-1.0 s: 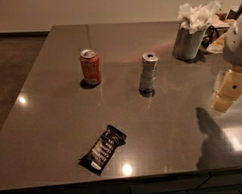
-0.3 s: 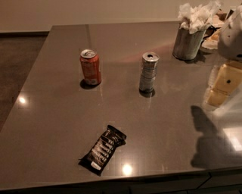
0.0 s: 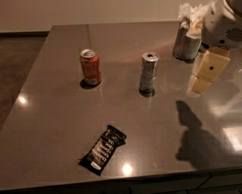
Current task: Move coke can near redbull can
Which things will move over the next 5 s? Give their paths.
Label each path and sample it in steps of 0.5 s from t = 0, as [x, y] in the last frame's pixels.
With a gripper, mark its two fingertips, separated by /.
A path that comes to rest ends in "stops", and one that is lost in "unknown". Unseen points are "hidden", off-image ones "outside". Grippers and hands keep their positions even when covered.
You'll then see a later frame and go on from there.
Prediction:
red coke can: [91, 67] [91, 67] [91, 67] [91, 67] [91, 67] [91, 67] [93, 67] [95, 66] [104, 64] [112, 64] [121, 64]
robot gripper: [192, 94]/[195, 72] [161, 76]/[163, 54] [126, 67]/[128, 47] [111, 69]/[115, 49] [95, 71]/[101, 51] [85, 72]/[93, 53] [87, 69]/[94, 54] [89, 67]/[95, 54] [98, 64]/[103, 52] [107, 63]/[112, 52] [115, 62]/[122, 52]

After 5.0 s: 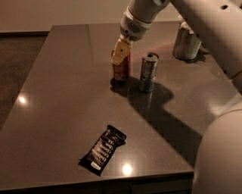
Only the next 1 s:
red coke can: [121, 64] [126, 65] [130, 66]
robot gripper: [115, 62]/[122, 52] [120, 63]/[127, 53] [125, 64]/[132, 53]

